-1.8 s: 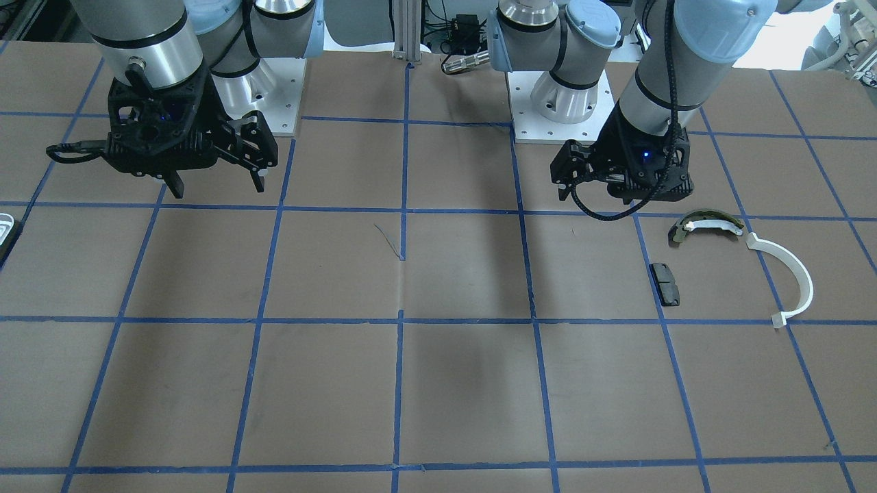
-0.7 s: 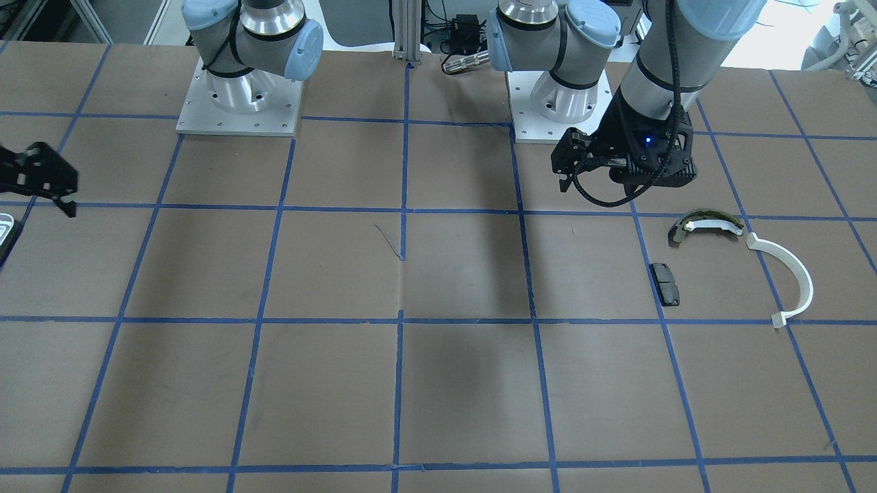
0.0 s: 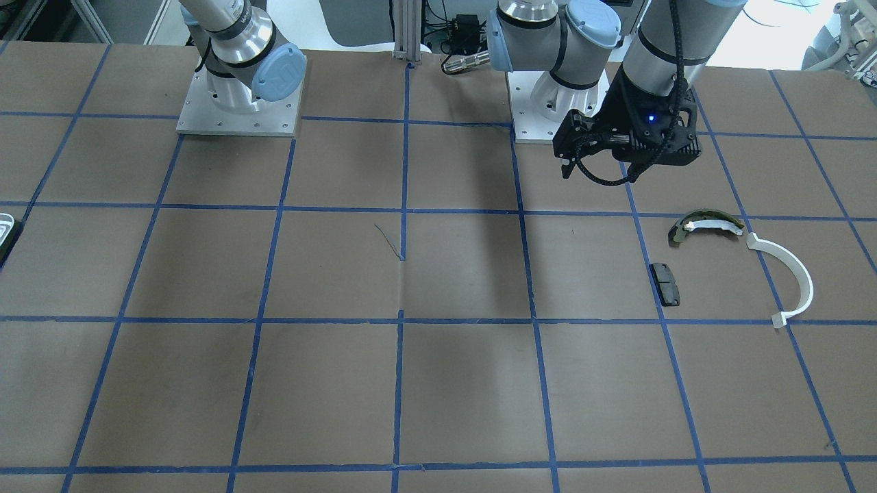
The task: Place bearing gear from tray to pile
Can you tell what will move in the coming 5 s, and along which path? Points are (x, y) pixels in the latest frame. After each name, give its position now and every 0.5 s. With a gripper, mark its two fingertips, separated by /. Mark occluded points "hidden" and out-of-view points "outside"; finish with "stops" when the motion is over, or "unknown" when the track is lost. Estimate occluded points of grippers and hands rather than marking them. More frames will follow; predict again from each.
robot's right gripper: outside outside outside outside outside outside outside (55, 289)/(37, 292) (252, 276)/(238, 278) (380, 259)/(367, 260) (426, 262)/(413, 263)

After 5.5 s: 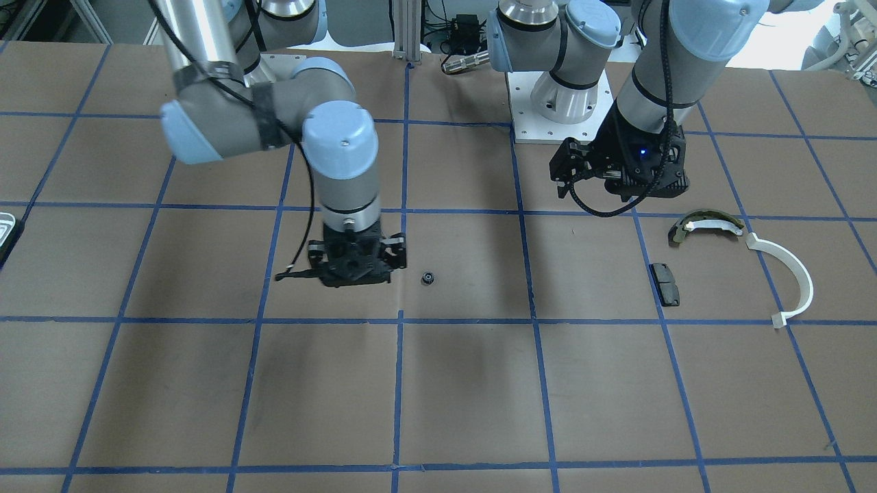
small black bearing gear: (428, 278) (428, 278) (428, 278) hidden hidden hidden hidden hidden hidden hidden (711, 275)
robot's left gripper: (618, 198)/(562, 194) (557, 210)/(502, 207) (498, 235)/(446, 232) (469, 260)/(421, 258) (454, 270)/(408, 268) (444, 273)/(412, 271) (434, 277)/(422, 276) (475, 292)/(462, 291) (583, 302)/(570, 300) (665, 293)/(653, 292) (715, 279)/(704, 278)
robot's right gripper: (388, 277)/(347, 280) (204, 283)/(141, 303) (41, 243)/outside outside outside outside outside outside outside outside outside

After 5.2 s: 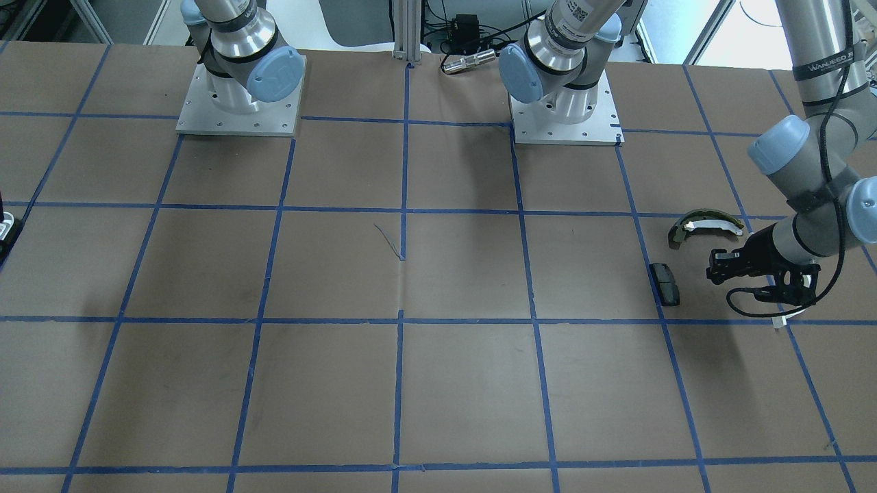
small black bearing gear: hidden (125, 301) (234, 289) (355, 275) (424, 268) (427, 270) (431, 272) hidden hidden hidden hidden
robot's left gripper: (718, 276)/(707, 275) (712, 276)/(702, 274) (740, 276)/(701, 272) (754, 273)/(706, 269) (705, 274)/(654, 270) (631, 274)/(579, 270) (544, 269)/(493, 267) (483, 268)/(436, 268) (462, 274)/(418, 273) (449, 273)/(418, 272) (446, 277)/(434, 277)
robot's right gripper: outside (113, 288)/(99, 295) (285, 289)/(273, 293) (403, 267)/(391, 269) (429, 260)/(416, 261) (390, 267)/(340, 272) (291, 206)/(230, 213) (249, 150)/(174, 156) (250, 163)/(178, 168) (251, 170)/(180, 171) (247, 175)/(177, 173)

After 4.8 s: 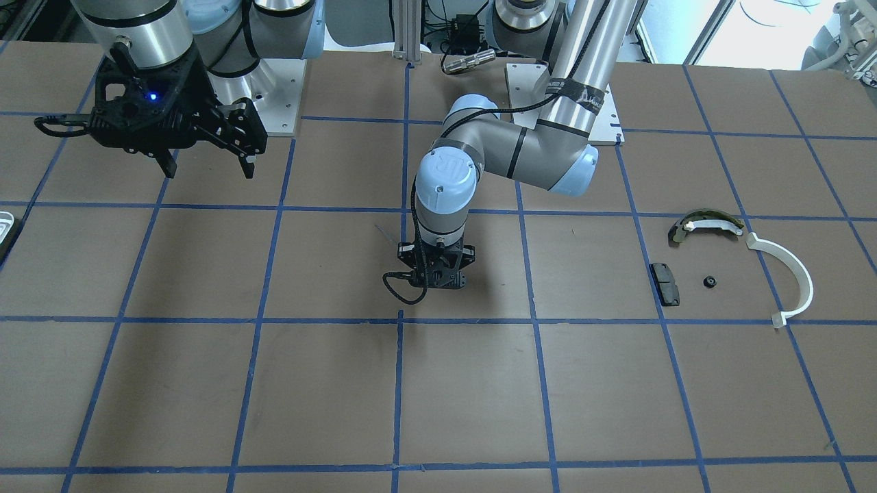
robot's left gripper: (441, 275)/(427, 274) (481, 290)/(469, 290) (621, 302)/(608, 302) (721, 288)/(710, 289) (741, 278)/(730, 279) (735, 280)/(725, 280) (735, 278)/(721, 279) (755, 273)/(716, 275) (746, 281)/(697, 279) (693, 251)/(637, 248) (640, 216)/(579, 208)

